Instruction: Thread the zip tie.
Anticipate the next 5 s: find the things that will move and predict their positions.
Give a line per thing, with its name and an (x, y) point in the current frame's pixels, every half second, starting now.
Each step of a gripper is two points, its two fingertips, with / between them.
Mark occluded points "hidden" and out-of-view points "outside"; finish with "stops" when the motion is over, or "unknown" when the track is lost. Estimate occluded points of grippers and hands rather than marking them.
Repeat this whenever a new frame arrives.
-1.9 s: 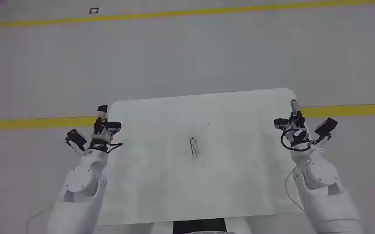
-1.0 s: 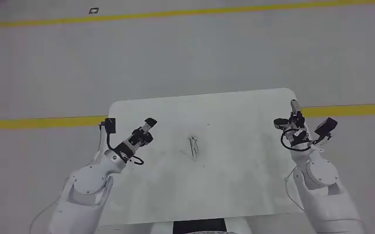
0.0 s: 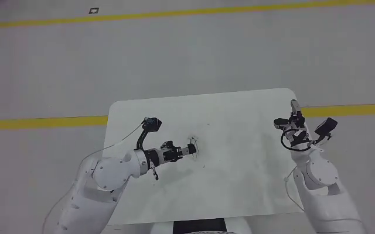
robot's left gripper: (169, 145)/(192, 145) (170, 147)/(198, 153) (169, 149)/(199, 158) (164, 141)/(194, 153) (164, 138)/(194, 151) (164, 136)/(193, 149) (170, 136)/(199, 150) (171, 136)/(200, 149) (175, 136)/(205, 146) (176, 137)/(206, 146) (178, 135)/(208, 146)

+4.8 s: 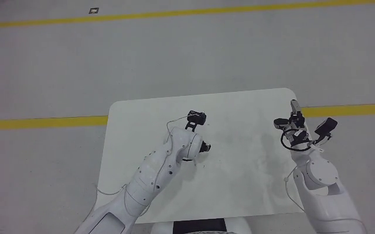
robot's left gripper: (177, 135)/(208, 146) (178, 136)/(209, 144) (179, 138)/(209, 144) (182, 139)/(203, 143) (187, 142)/(194, 143) (187, 141)/(196, 143) (189, 141)/(196, 143) (191, 141)/(194, 142) stops

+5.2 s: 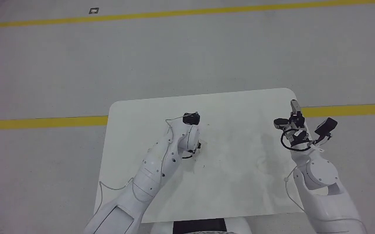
black zip tie: (195, 147) (194, 147) (193, 145) (193, 145) (198, 150) (201, 154) (201, 154) (199, 152) (189, 141) (178, 130) (178, 130)
robot's left gripper: (190, 142)/(190, 142) (189, 140)/(189, 140) (190, 137)/(190, 137) (190, 137)/(191, 137) (201, 148)/(201, 148) (200, 147)/(200, 147) (200, 147)/(200, 147) (200, 147)/(200, 148) (184, 130)/(184, 130) (178, 124)/(178, 124) (178, 123)/(178, 123)

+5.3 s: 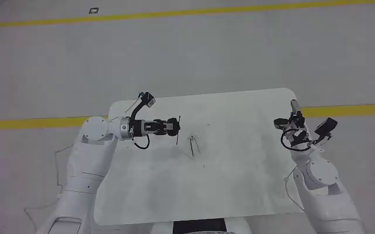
robot's right gripper: (295, 98)/(278, 119) (283, 98)/(269, 118) (241, 108)/(233, 120) (238, 110)/(227, 120) (223, 113)/(215, 120) (223, 113)/(215, 120) (207, 120)/(205, 132) (200, 113)/(204, 130) (195, 112)/(204, 132) (194, 113)/(202, 135) (190, 111)/(193, 140)

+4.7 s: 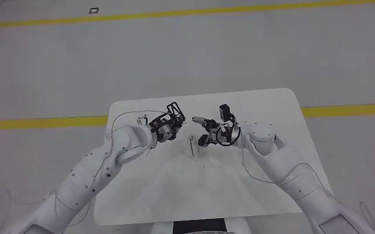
black zip tie: (175, 125) (175, 126) (174, 126) (175, 126) (175, 126) (175, 126) (175, 126) (175, 126) (176, 125) (183, 119) (187, 115)
robot's left gripper: (177, 120)/(177, 121) (177, 121)/(177, 121) (176, 121)/(176, 121) (176, 122)/(176, 122) (176, 122)/(176, 122) (176, 122)/(176, 122) (176, 122)/(176, 122) (176, 122)/(176, 122) (175, 121)/(176, 123) (166, 107)/(184, 135) (166, 107)/(186, 133)
robot's right gripper: (192, 114)/(198, 139) (189, 107)/(191, 138) (189, 107)/(189, 138) (184, 112)/(185, 130) (183, 117)/(183, 126) (183, 121)/(183, 124) (182, 119)/(182, 126) (182, 123)/(182, 123) (183, 121)/(183, 121) (192, 114)/(192, 115) (194, 112)/(194, 113)

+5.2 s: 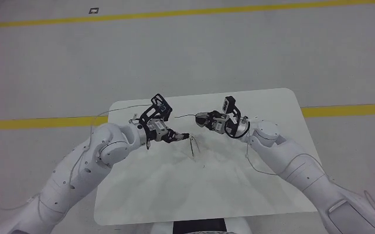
black zip tie: (187, 115) (192, 115) (195, 118) (194, 120) (194, 122) (192, 127) (187, 138) (182, 140) (179, 139) stops
robot's left gripper: (166, 107)/(186, 133) (164, 111)/(181, 123) (166, 117)/(168, 114) (167, 129)/(162, 122) (171, 132)/(154, 120) (175, 132)/(159, 121) (174, 138)/(154, 120) (176, 138)/(158, 122) (176, 142)/(165, 129) stops
robot's right gripper: (194, 112)/(194, 113) (201, 112)/(201, 113) (203, 115)/(203, 116) (203, 117)/(203, 117) (203, 119)/(203, 119) (202, 121)/(202, 121) (196, 135)/(196, 135) (191, 135)/(191, 135) (189, 133)/(189, 133) (186, 135)/(186, 135) (186, 132)/(186, 132)

